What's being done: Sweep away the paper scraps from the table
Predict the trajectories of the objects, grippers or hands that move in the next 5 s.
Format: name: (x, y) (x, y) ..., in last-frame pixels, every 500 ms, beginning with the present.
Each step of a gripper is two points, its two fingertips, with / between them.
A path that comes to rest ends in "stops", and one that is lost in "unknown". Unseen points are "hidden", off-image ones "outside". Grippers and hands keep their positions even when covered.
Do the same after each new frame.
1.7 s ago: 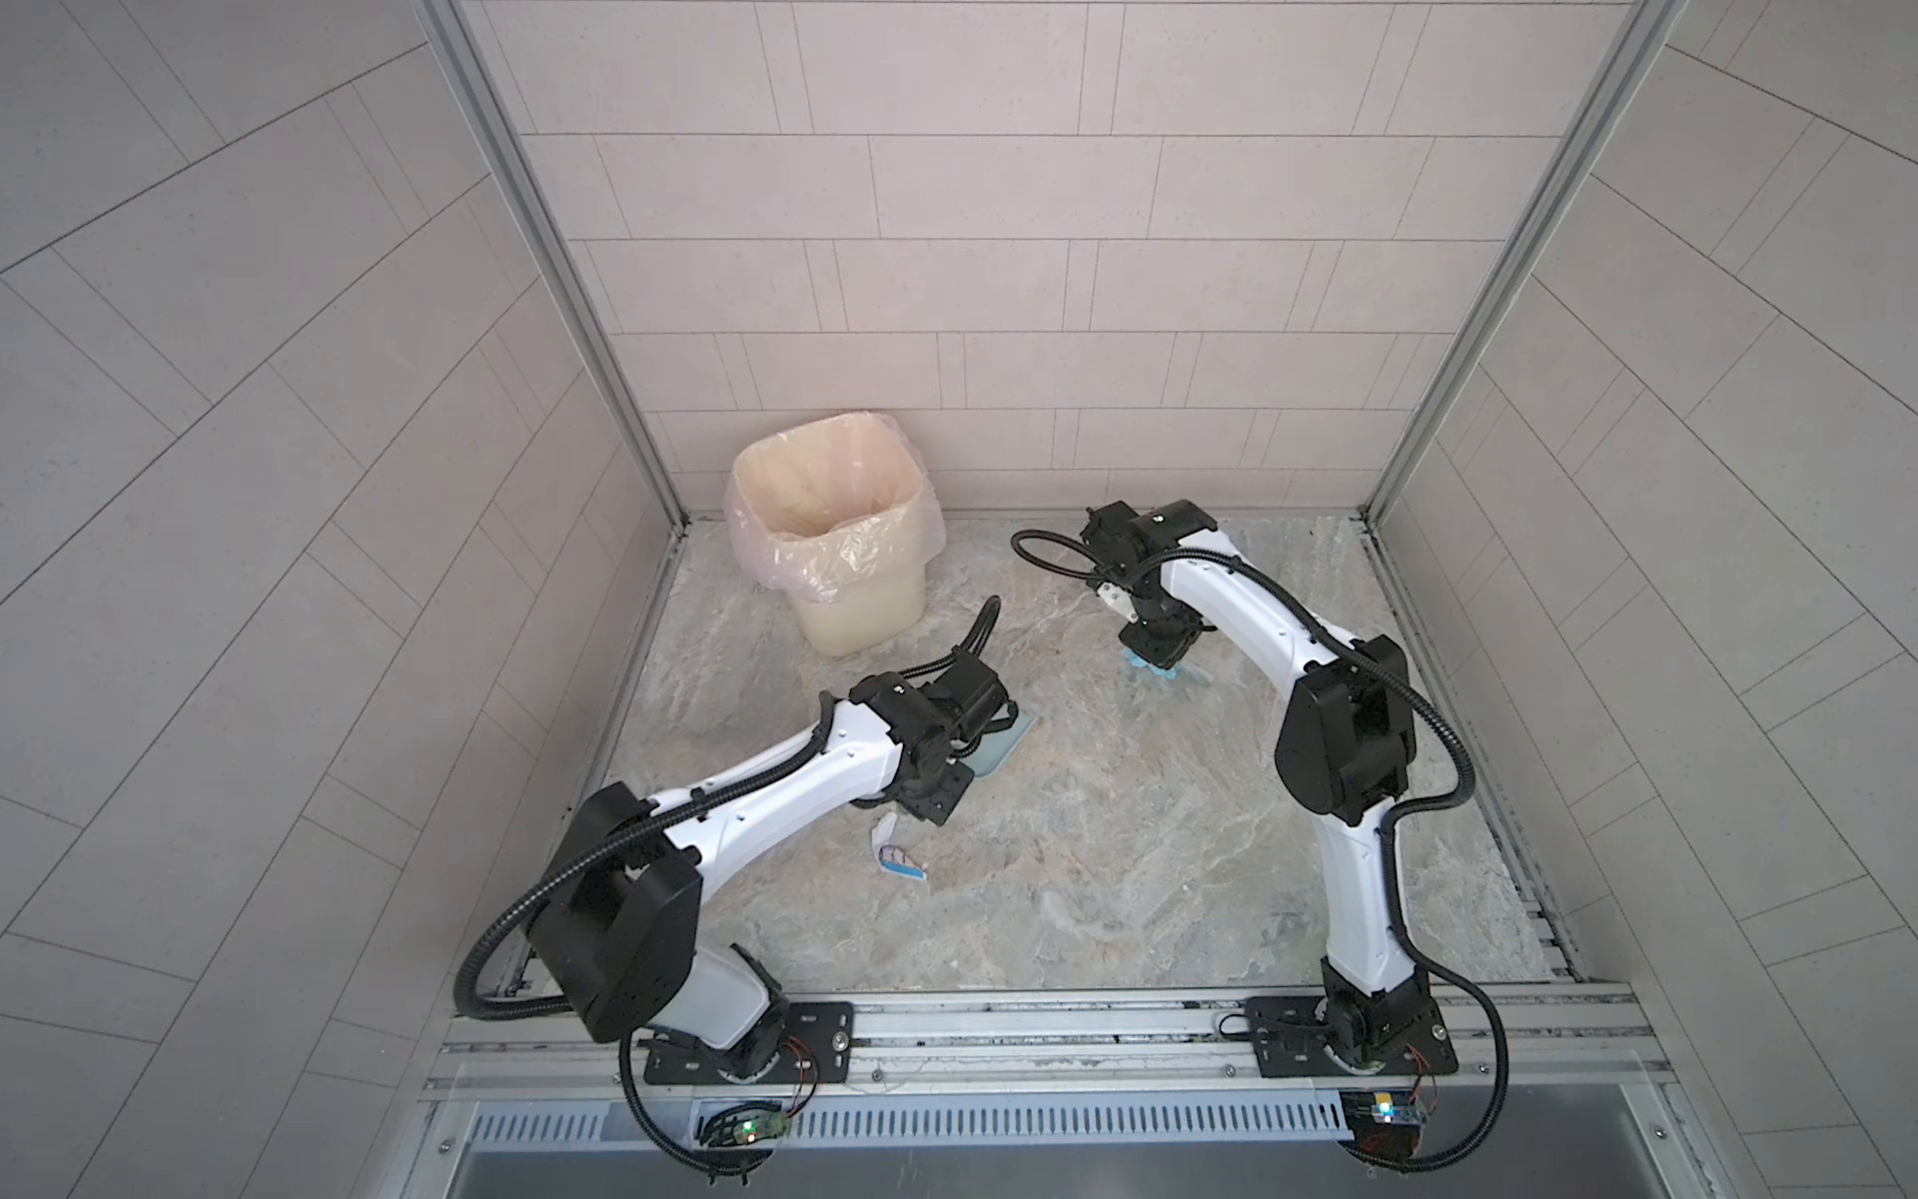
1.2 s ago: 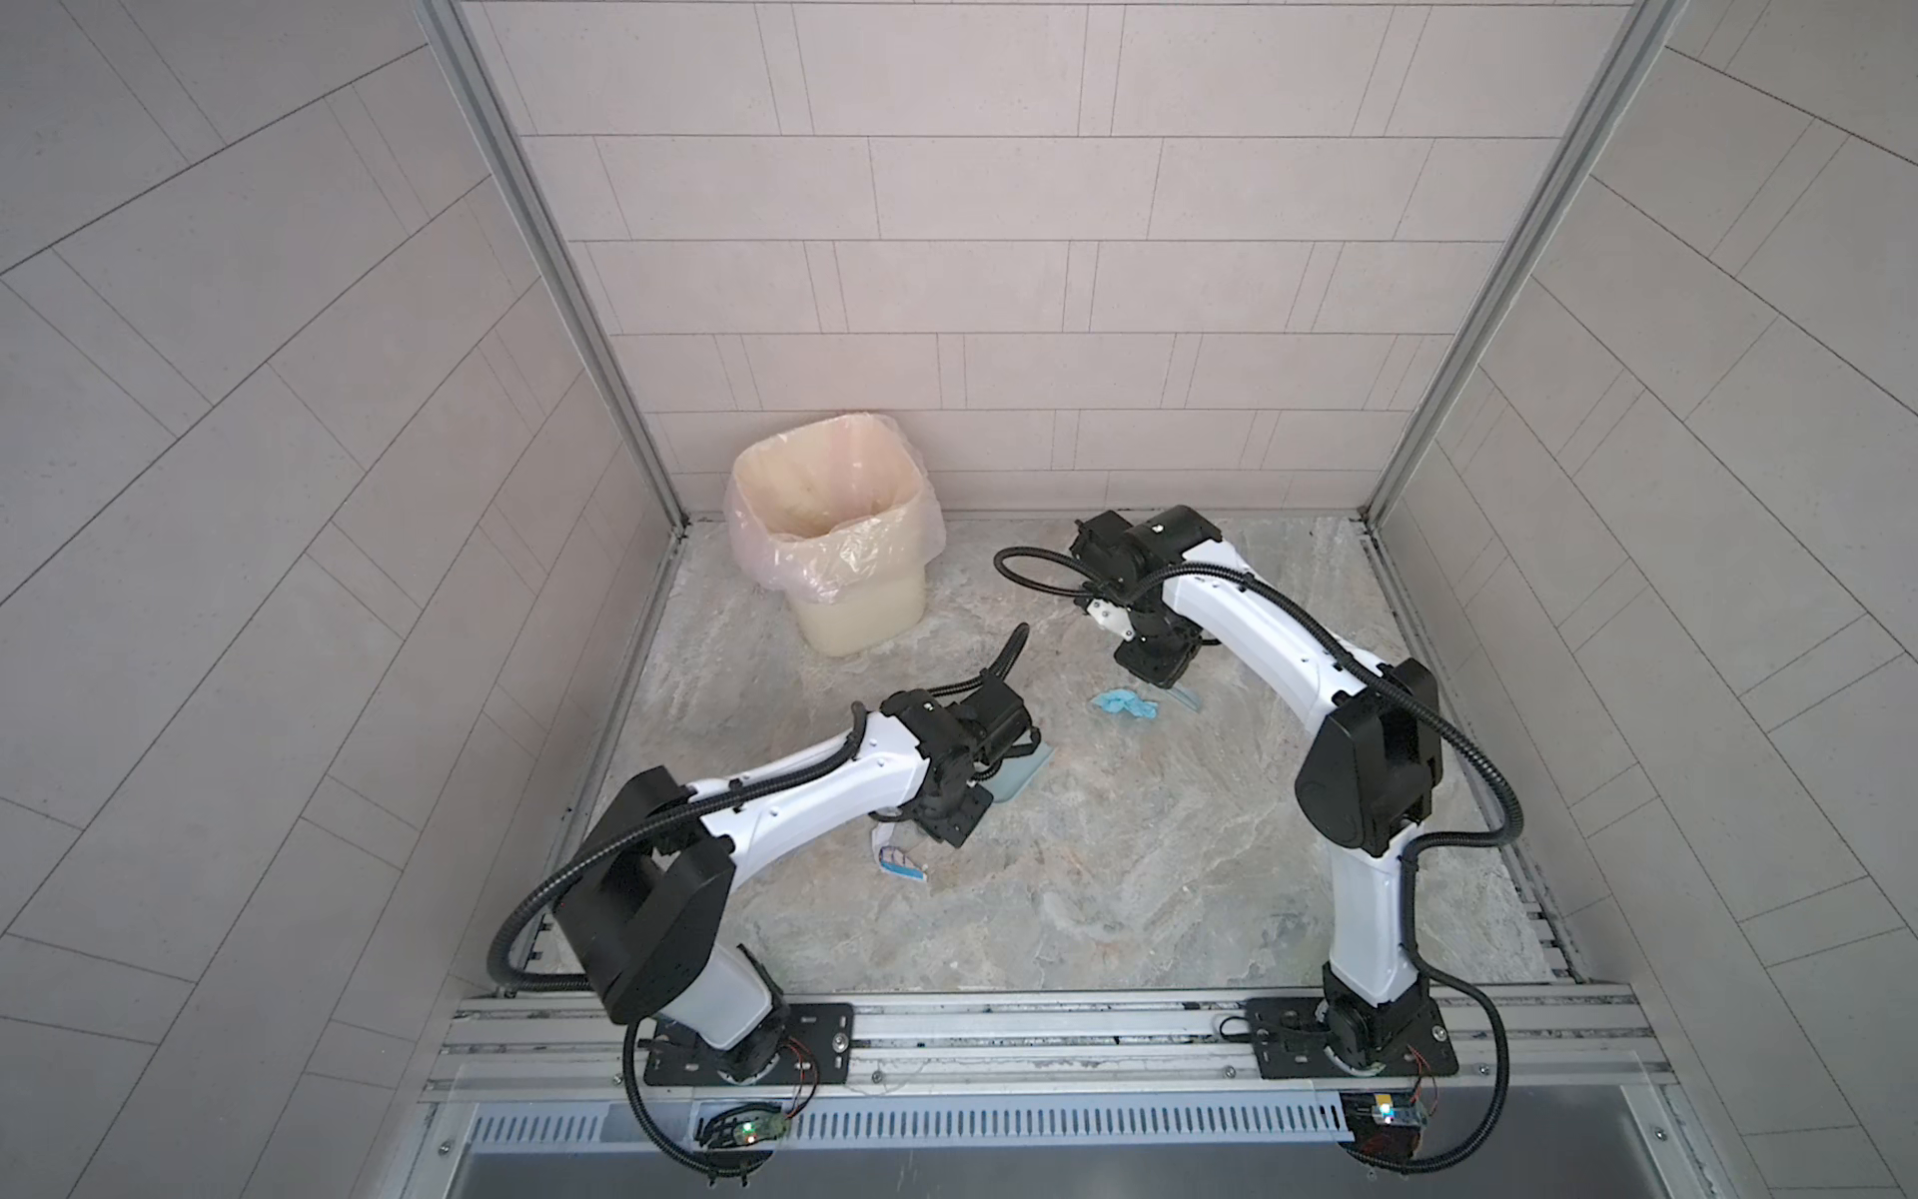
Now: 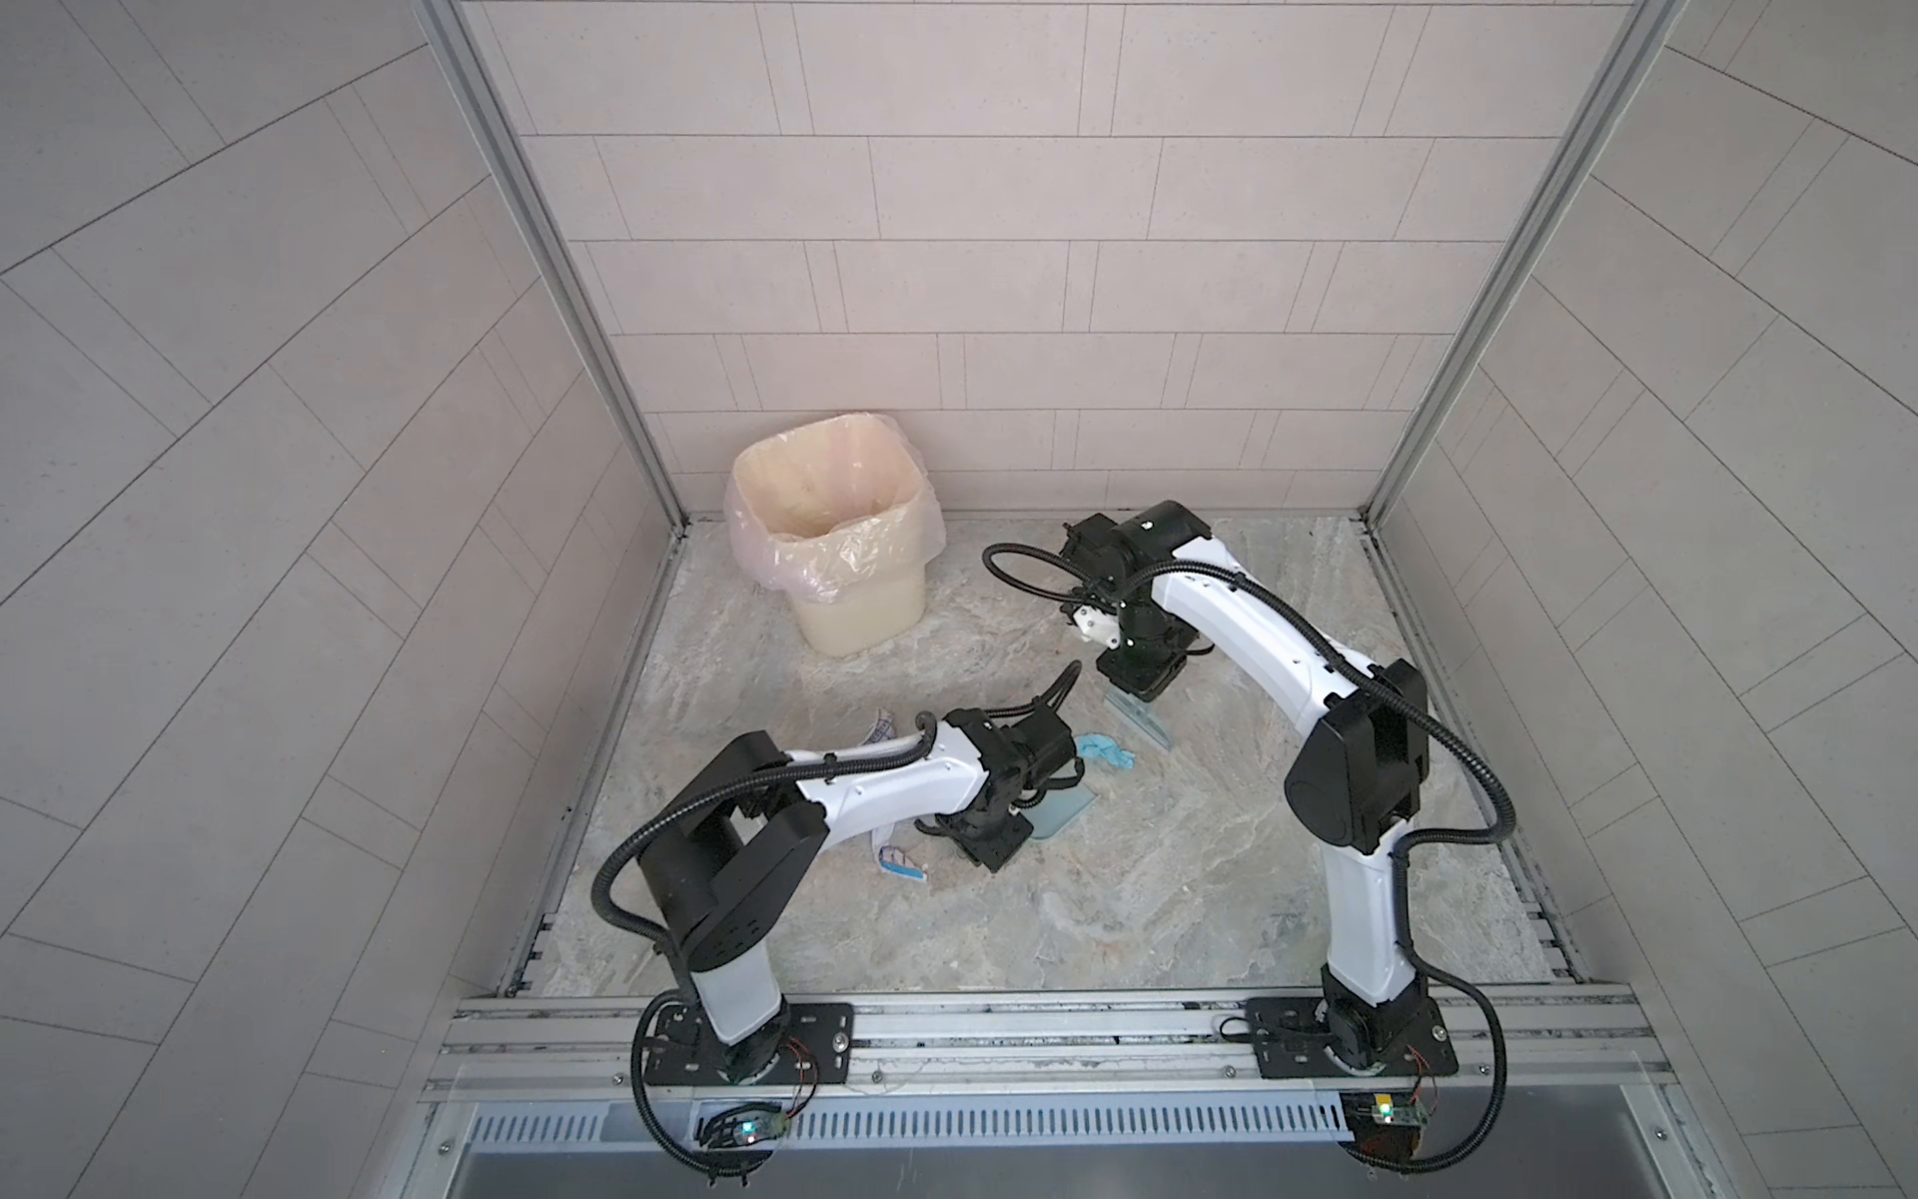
light blue dustpan: (1040, 797) (1058, 800) (1064, 800) (1061, 794) (1049, 773) (1037, 751) (1003, 706) (907, 602) (799, 551) (744, 498) (756, 466)
light blue hand brush: (1139, 713) (1136, 716) (1127, 727) (1117, 750) (1135, 754) (1153, 758) (1166, 762) (1169, 765) (1172, 774) stops
bright blue paper scrap: (1103, 749) (1106, 752) (1103, 762) (1089, 784) (1070, 768) (1051, 752) (1012, 712) (916, 611) (808, 557) (755, 501) hidden
left gripper: (1004, 815)/(1016, 827) (1020, 813)/(1032, 825) (1025, 812)/(1037, 824) (1021, 808)/(1033, 820) (1007, 790)/(1019, 802) (993, 772)/(1005, 784) (958, 732)/(971, 744) (865, 638)/(880, 647) (764, 590)/(779, 598) (721, 531)/(736, 537) (744, 494)/(755, 499)
right gripper: (1133, 686)/(1148, 695) (1130, 689)/(1145, 698) (1126, 700)/(1141, 708) (1122, 720)/(1136, 727) (1147, 724)/(1159, 732) (1171, 728)/(1182, 737) (1190, 733)/(1199, 742) (1193, 738)/(1202, 747) (1199, 746)/(1208, 755) stops

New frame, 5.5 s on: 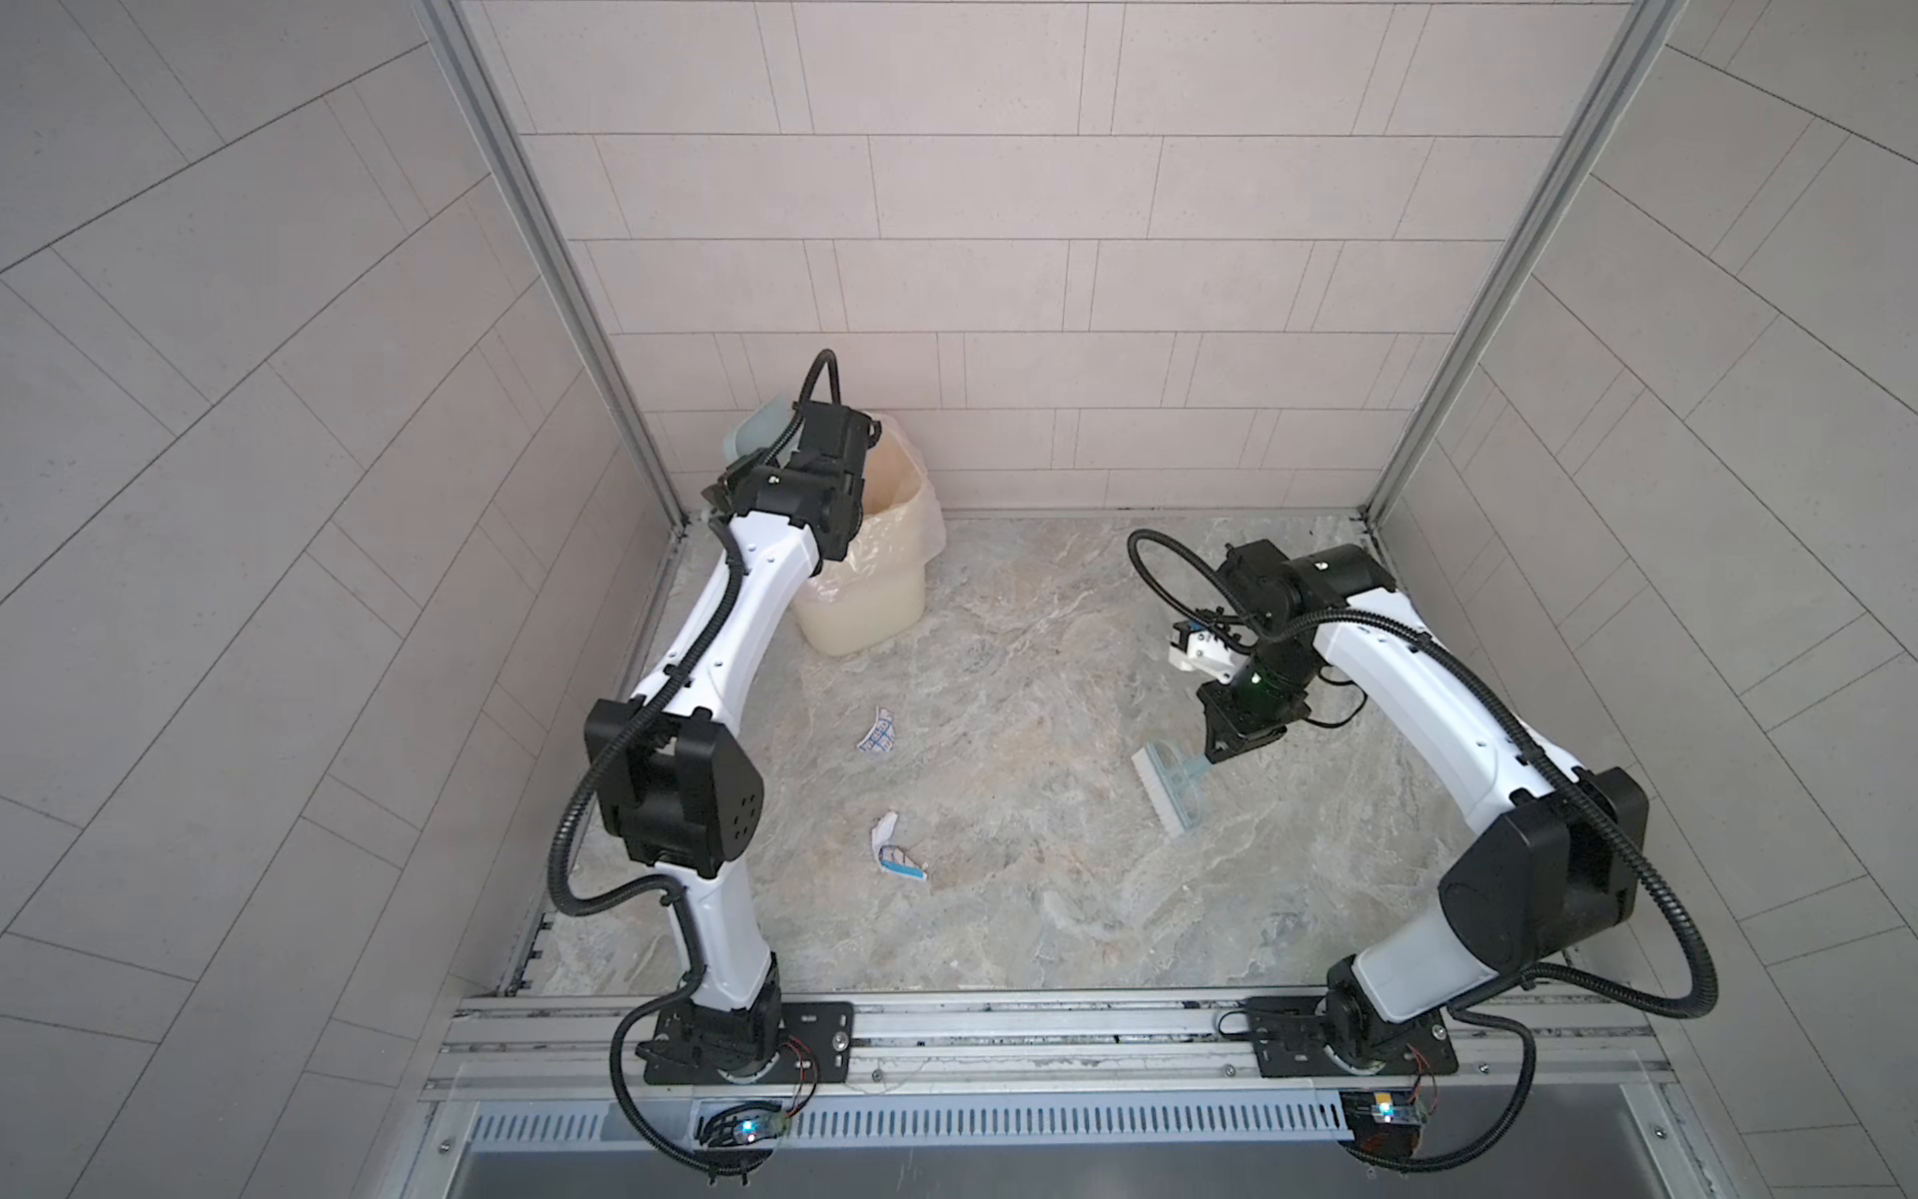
light blue dustpan: (767, 450) (787, 445) (785, 414) (803, 456) (803, 576) (797, 584) (823, 613) (889, 671) (977, 751) (1019, 839) (1032, 867)
light blue hand brush: (1175, 782) (1172, 782) (1166, 782) (1094, 791) (920, 839) (894, 848) (961, 832) (1065, 805) (1129, 779) (1147, 764) (1138, 766)
white and blue paper scrap: (893, 851) (893, 851) (893, 851) (893, 851) (893, 851) (897, 851) (969, 833) (1051, 820) (1072, 816) stops
left gripper: (749, 489)/(758, 480) (759, 481)/(768, 470) (755, 462)/(767, 453) (788, 507)/(803, 507) (785, 623)/(800, 626) (779, 636)/(794, 639) (800, 665)/(815, 670) (856, 713)/(871, 720) (937, 778)/(952, 789) (977, 856)/(990, 868) (990, 882)/(1002, 894)
right gripper: (1205, 752)/(1214, 761) (1205, 752)/(1214, 761) (1199, 752)/(1208, 764) (1136, 764)/(1145, 776) (974, 806)/(983, 818) (935, 813)/(944, 825) (997, 803)/(1005, 815) (1101, 782)/(1108, 794) (1158, 760)/(1166, 772) (1166, 748)/(1178, 758) (1151, 746)/(1163, 755)

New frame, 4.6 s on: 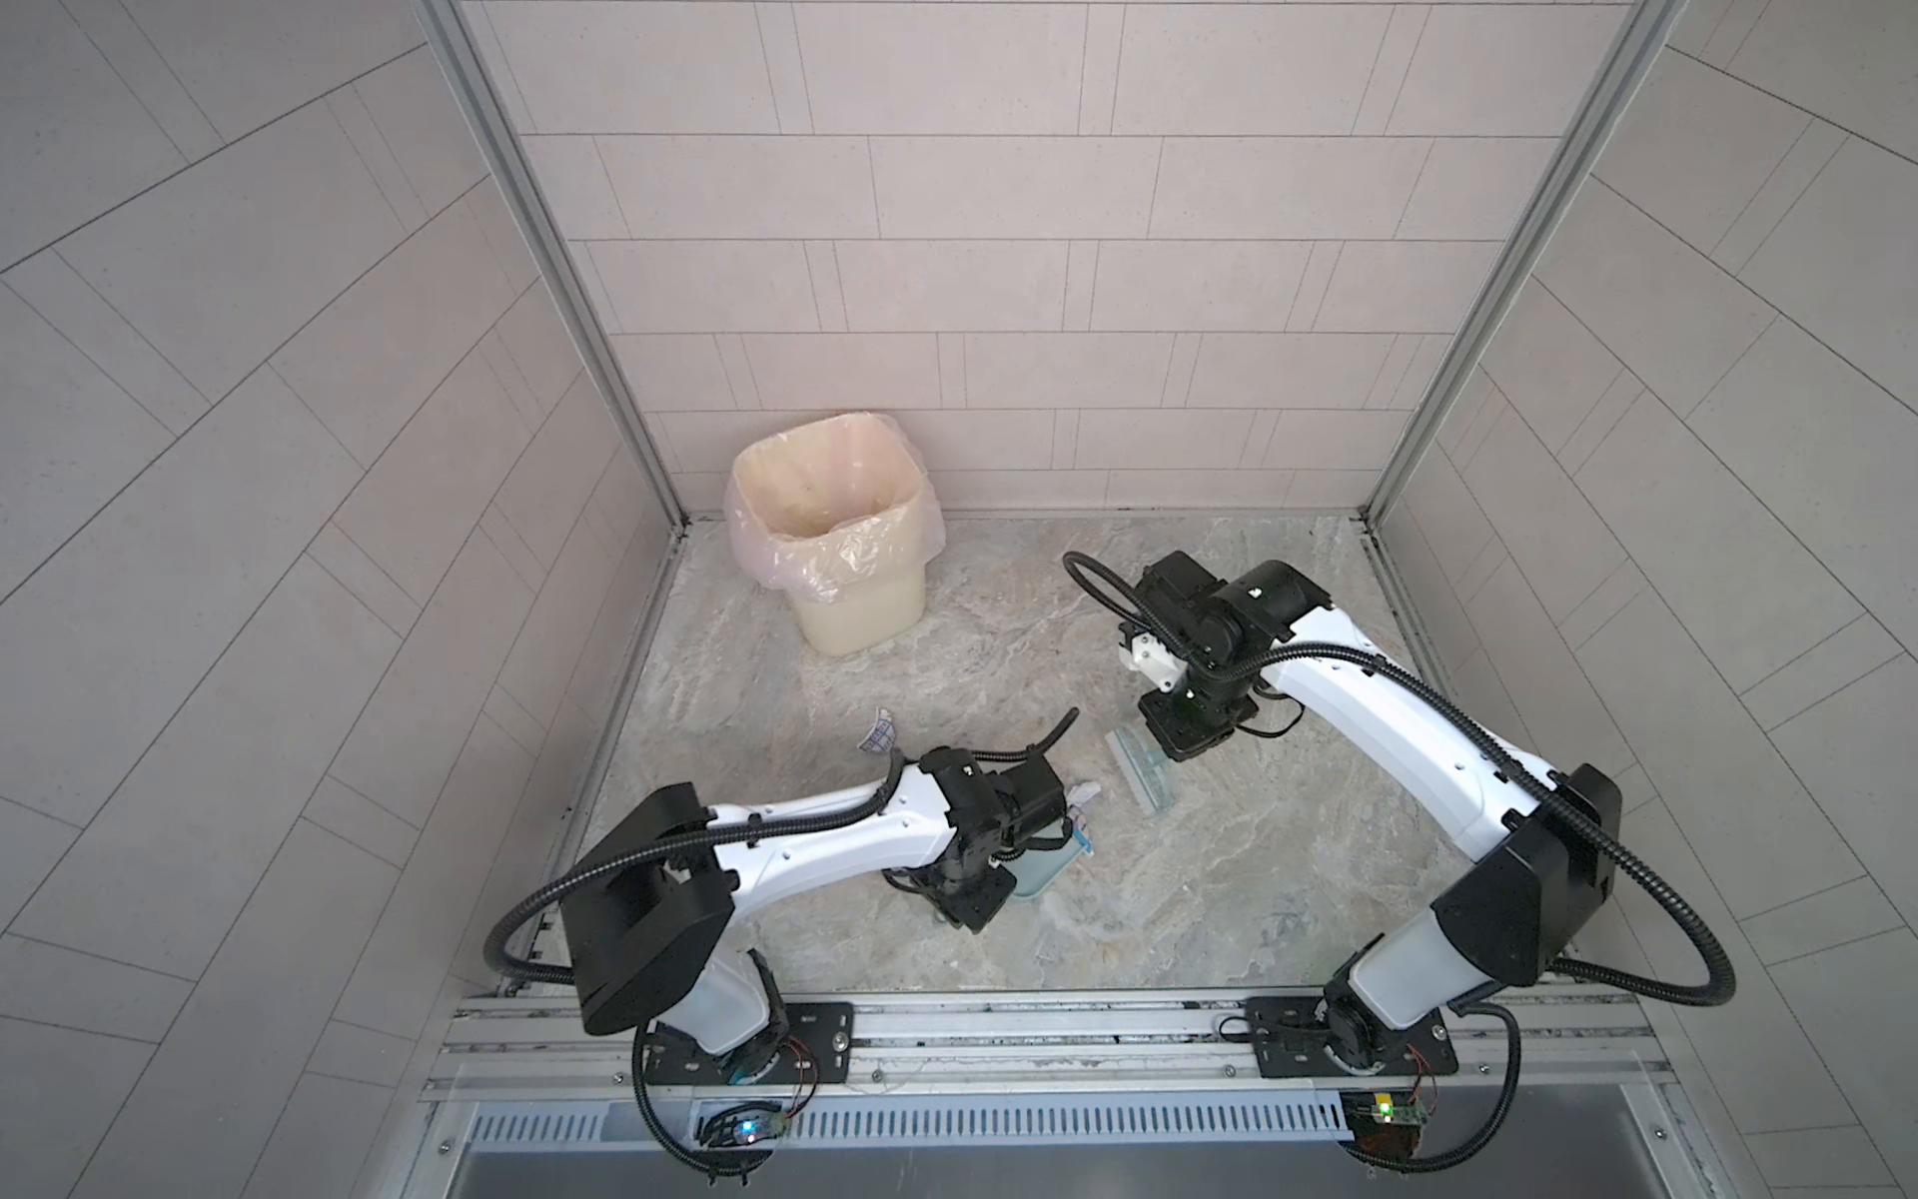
light blue dustpan: (1025, 857) (1034, 869) (1040, 872) (1039, 872) (1035, 871) (1031, 866) (1002, 780) (969, 661) (862, 605) (755, 549) (748, 498)
light blue hand brush: (1148, 761) (1136, 767) (1112, 786) (1097, 798) (1080, 806) (1082, 806) (1125, 772) stops
white and blue paper scrap: (1076, 815) (1076, 812) (1076, 812) (1076, 812) hidden hidden hidden (974, 650) hidden hidden hidden
left gripper: (983, 872)/(995, 884) (992, 884)/(1004, 896) (998, 885)/(1010, 897) (997, 888)/(1009, 900) (994, 890)/(1005, 901) (989, 887)/(1001, 899) (965, 817)/(978, 828) (930, 720)/(945, 729) (829, 655)/(844, 663) (728, 591)/(743, 597) (729, 541)/(741, 541)
right gripper: (1166, 746)/(1178, 755) (1148, 746)/(1160, 755) (1127, 760)/(1139, 769) (1111, 768)/(1123, 777) (1095, 776)/(1107, 785) (1106, 776)/(1118, 785) (1157, 749)/(1165, 761) (1184, 752)/(1190, 764) stops

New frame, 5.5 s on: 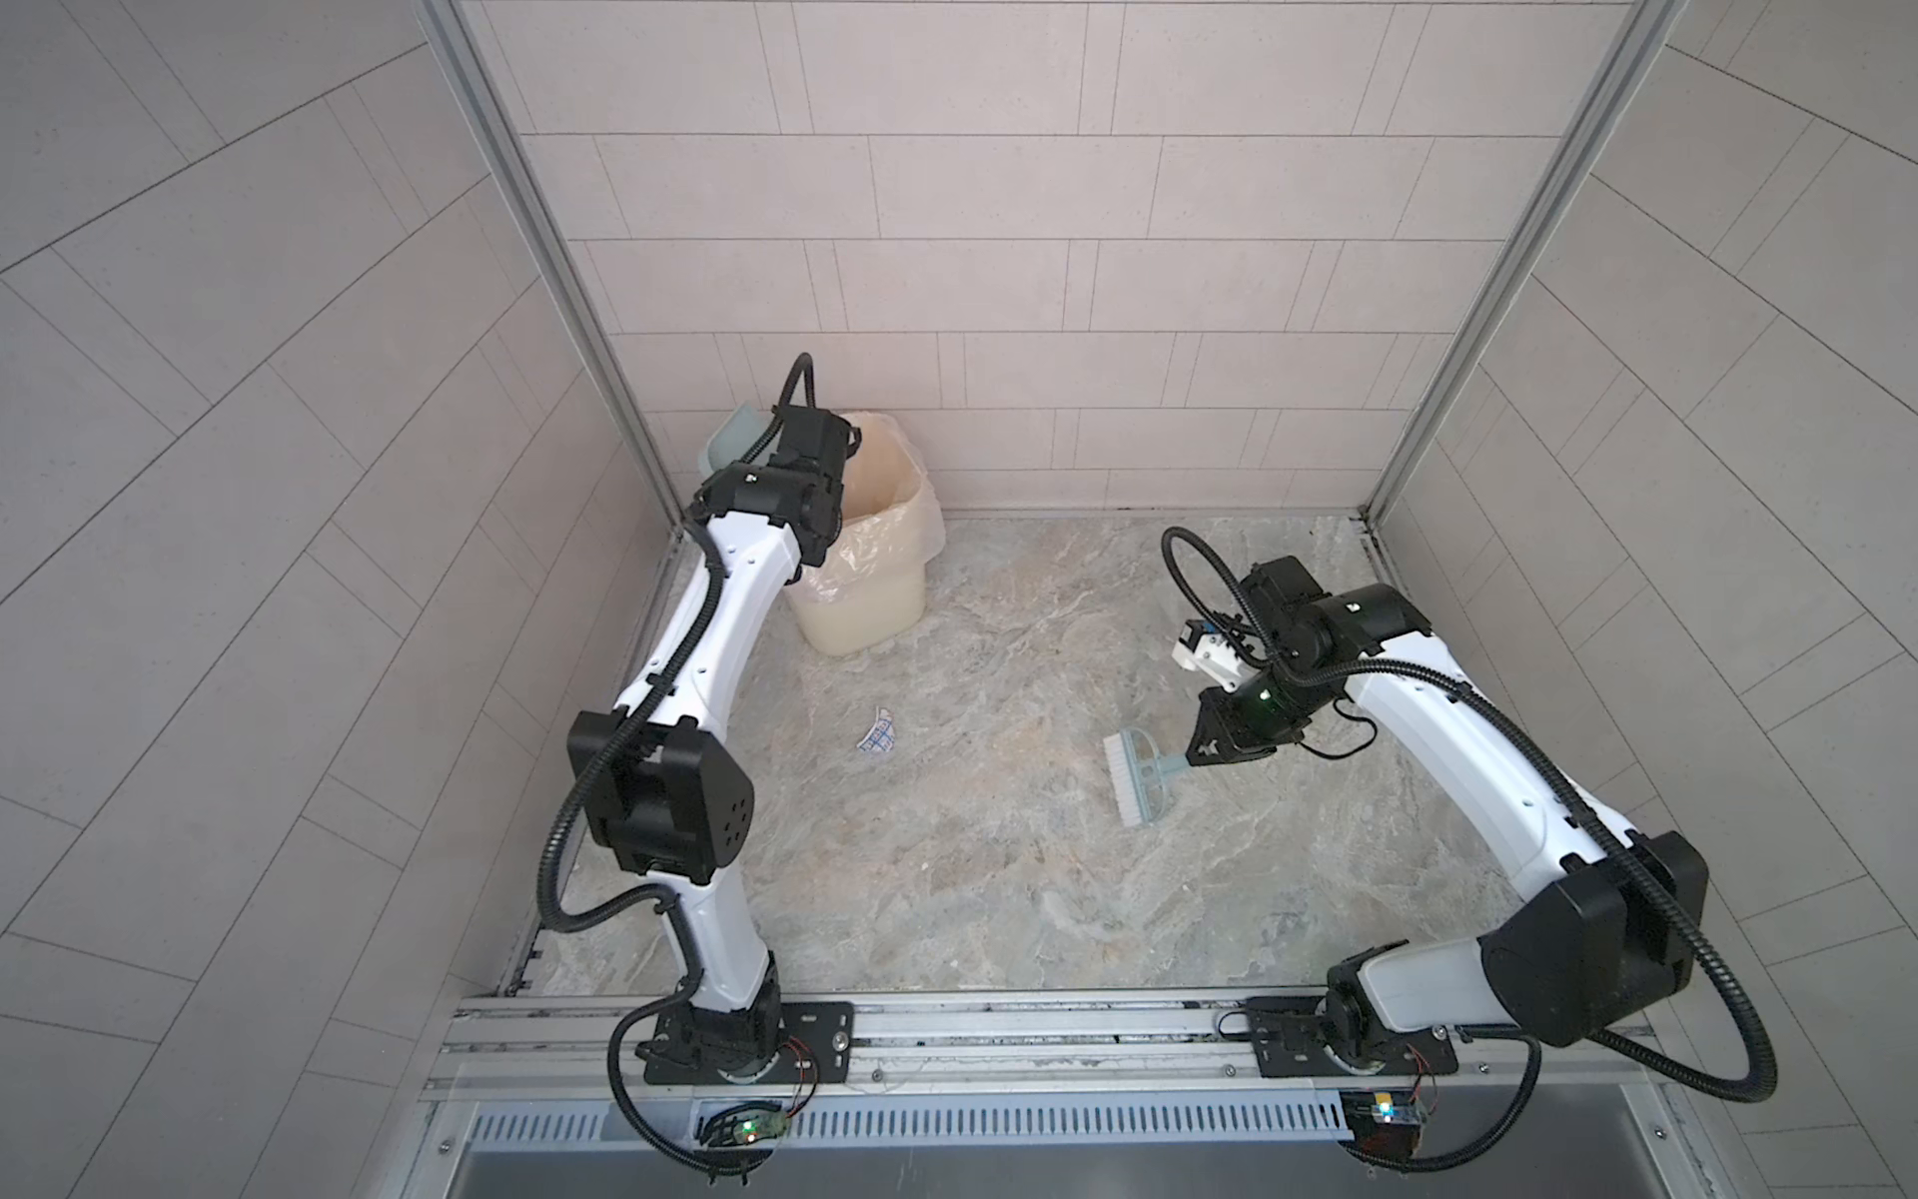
light blue dustpan: (743, 456) (759, 450) (769, 431) (780, 503) (794, 599) (803, 624) (823, 633) (874, 659) (980, 743) (1011, 784) (1028, 815)
light blue hand brush: (1139, 773) (1137, 773) (1124, 766) (1034, 766) (920, 756) (873, 720) (931, 728) (1051, 726) (1109, 697) (1121, 698) (1126, 706)
purple patterned paper scrap: (878, 734) (878, 734) (878, 734) (878, 734) (878, 734) (885, 736) (936, 742) (1054, 749) (1073, 749) stops
left gripper: (734, 504)/(743, 495) (734, 494)/(743, 483) (743, 485)/(754, 477) (759, 560)/(772, 558) (773, 654)/(788, 658) (776, 681)/(791, 687) (794, 690)/(809, 696) (839, 713)/(854, 722) (936, 776)/(951, 788) (967, 808)/(981, 820) (986, 833)/(998, 845)
right gripper: (1184, 752)/(1190, 764) (1182, 754)/(1188, 766) (1171, 750)/(1175, 762) (1080, 748)/(1085, 760) (964, 737)/(969, 749) (912, 708)/(915, 720) (969, 716)/(971, 728) (1084, 714)/(1085, 728) (1134, 680)/(1141, 692) stops

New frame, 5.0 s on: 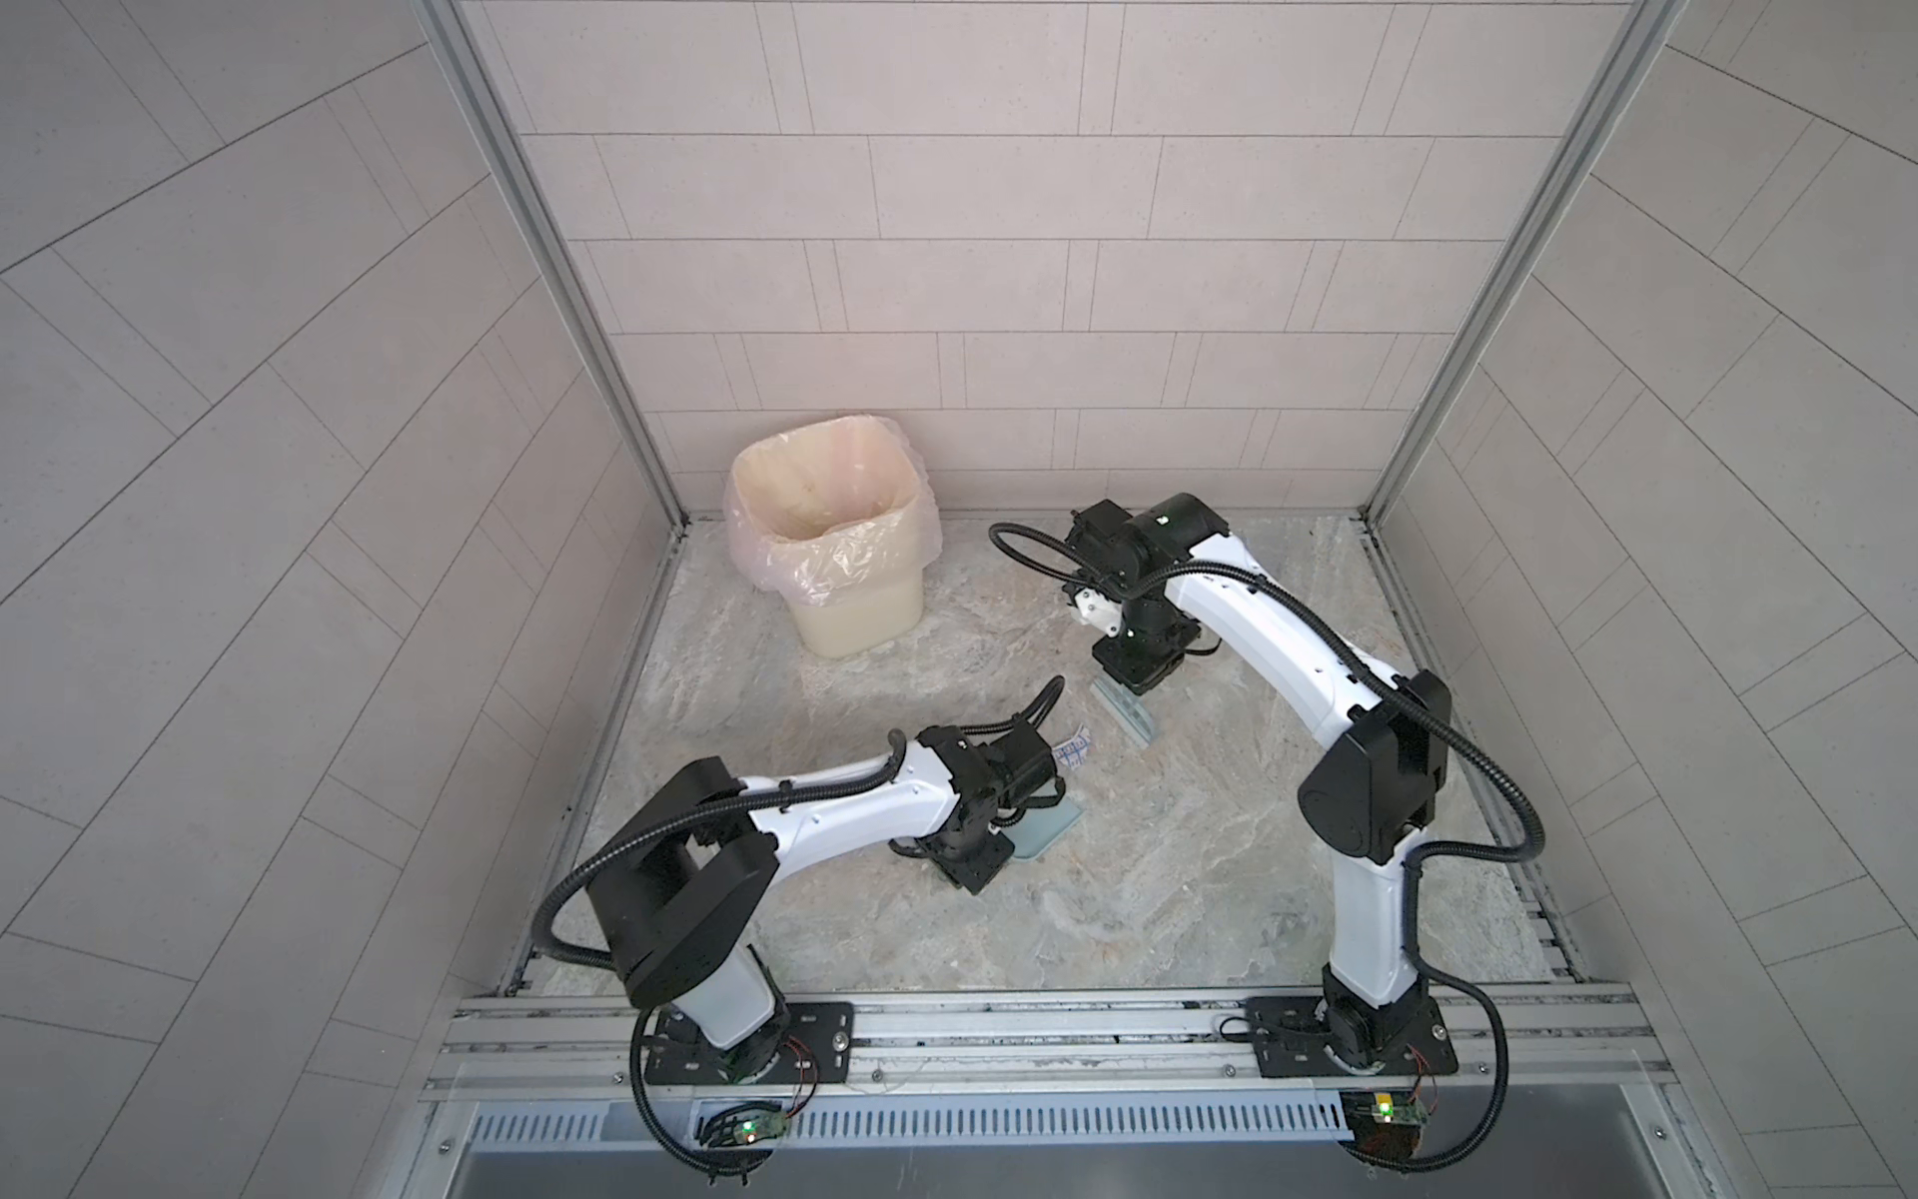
light blue dustpan: (1028, 815) (1032, 815) (1037, 815) (1040, 815) (1039, 814) (1034, 790) (1006, 709) (911, 629) (858, 577) (804, 525) (764, 473)
light blue hand brush: (1127, 704) (1114, 726) (1100, 748) (1094, 755) (1099, 730) (1111, 725) (1125, 725) (1145, 740) (1154, 741) (1164, 743) (1173, 743)
left gripper: (986, 833)/(998, 845) (990, 833)/(1002, 845) (995, 833)/(1007, 845) (998, 833)/(1010, 845) (996, 832)/(1008, 844) (986, 815)/(999, 827) (957, 752)/(972, 764) (872, 677)/(887, 686) (827, 622)/(842, 630) (782, 566)/(797, 573) (750, 513)/(764, 515)
right gripper: (1130, 680)/(1145, 689) (1119, 698)/(1133, 707) (1108, 716)/(1121, 725) (1100, 721)/(1116, 730) (1106, 701)/(1121, 710) (1123, 699)/(1138, 708) (1149, 704)/(1161, 714) (1172, 719)/(1181, 731) (1183, 719)/(1192, 731) (1195, 719)/(1204, 731) (1205, 719)/(1214, 731)

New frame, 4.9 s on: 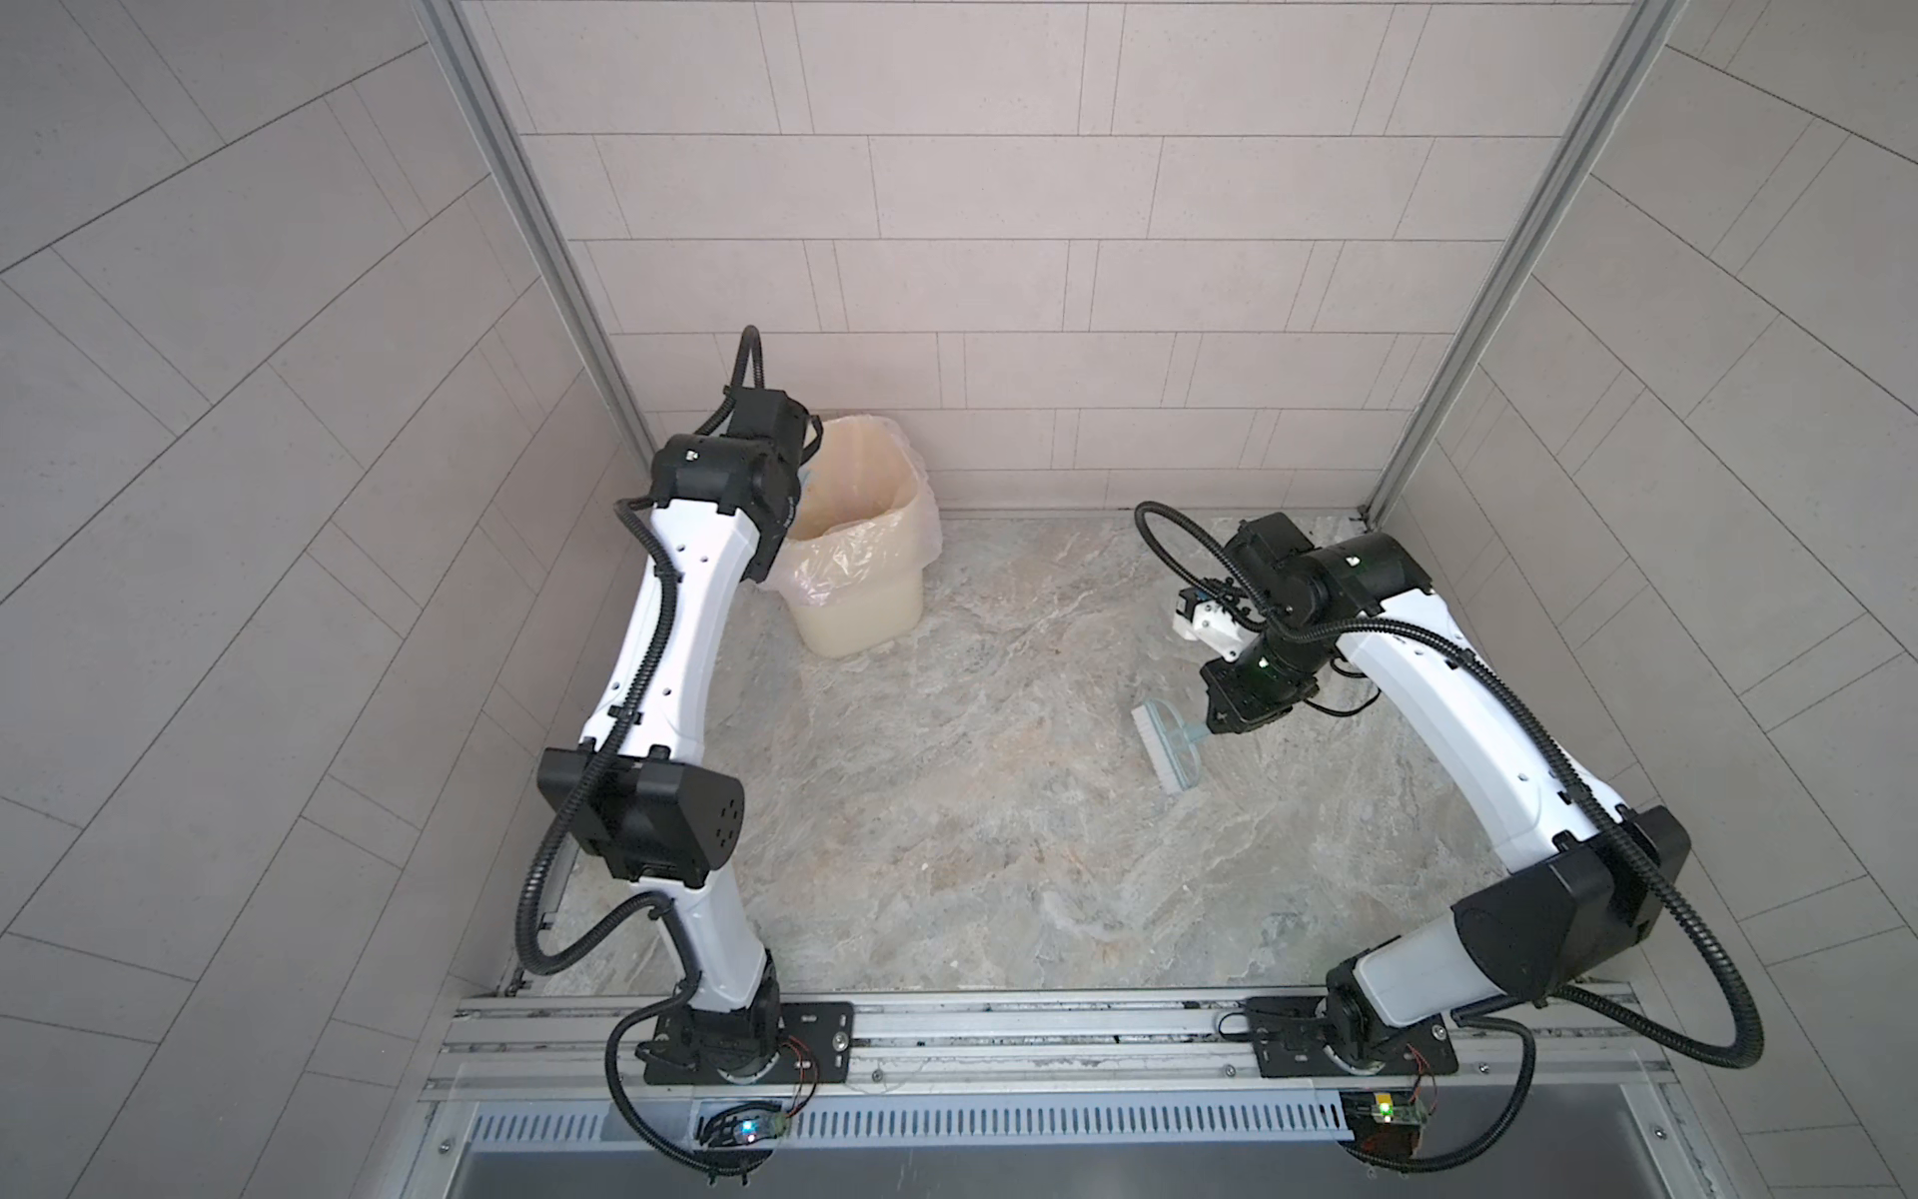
light blue dustpan: (761, 483) (769, 454) (770, 451) (785, 427) (829, 440) (930, 585) (1008, 703) (993, 709) (968, 719) stops
light blue hand brush: (1172, 743) (1178, 745) (1184, 750) (1183, 751) (1181, 739) (1194, 720) (1205, 707) (1204, 718) (1184, 728) stops
left gripper: (746, 522)/(761, 528) (754, 496)/(765, 488) (747, 493)/(756, 481) (755, 475)/(765, 464) (799, 497)/(812, 490) (901, 629)/(915, 631) (980, 737)/(995, 746) (964, 752)/(979, 761) (941, 767)/(962, 773) stops
right gripper: (1205, 719)/(1214, 731) (1208, 721)/(1217, 733) (1214, 725)/(1223, 737) (1213, 725)/(1222, 737) (1214, 720)/(1222, 732) (1230, 710)/(1234, 722) (1244, 706)/(1244, 718) (1245, 726)/(1249, 741) (1238, 743)/(1262, 773) (1235, 743)/(1286, 797) (1211, 719)/(1241, 740)

